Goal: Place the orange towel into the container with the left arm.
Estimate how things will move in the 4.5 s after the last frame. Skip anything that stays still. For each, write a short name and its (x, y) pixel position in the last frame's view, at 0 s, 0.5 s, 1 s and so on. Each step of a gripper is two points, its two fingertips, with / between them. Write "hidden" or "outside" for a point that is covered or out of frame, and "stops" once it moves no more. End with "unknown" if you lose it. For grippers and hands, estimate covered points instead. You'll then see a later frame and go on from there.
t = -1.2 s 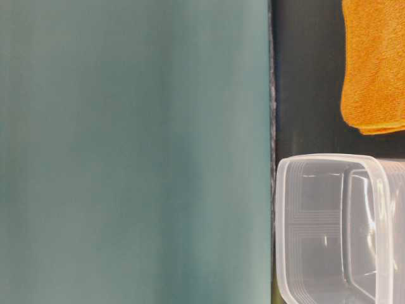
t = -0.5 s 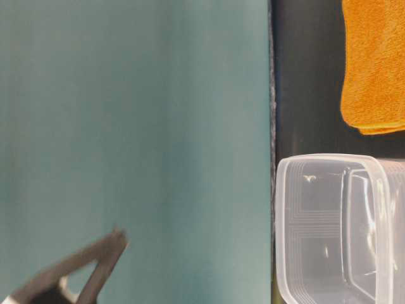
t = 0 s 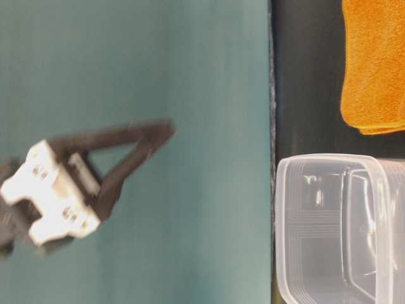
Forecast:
orange towel: (378, 65) (379, 65) (379, 65) (373, 60) (282, 120) (222, 209) (260, 237) (292, 239) (339, 237) (366, 236)
black and white robot gripper: (174, 130)/(170, 122) (257, 104)/(254, 97) (339, 78)/(338, 72) (383, 50)/(382, 45) (261, 118)/(257, 114) (199, 225)/(194, 220) (237, 259)/(229, 249) (249, 262)/(235, 245) outside outside

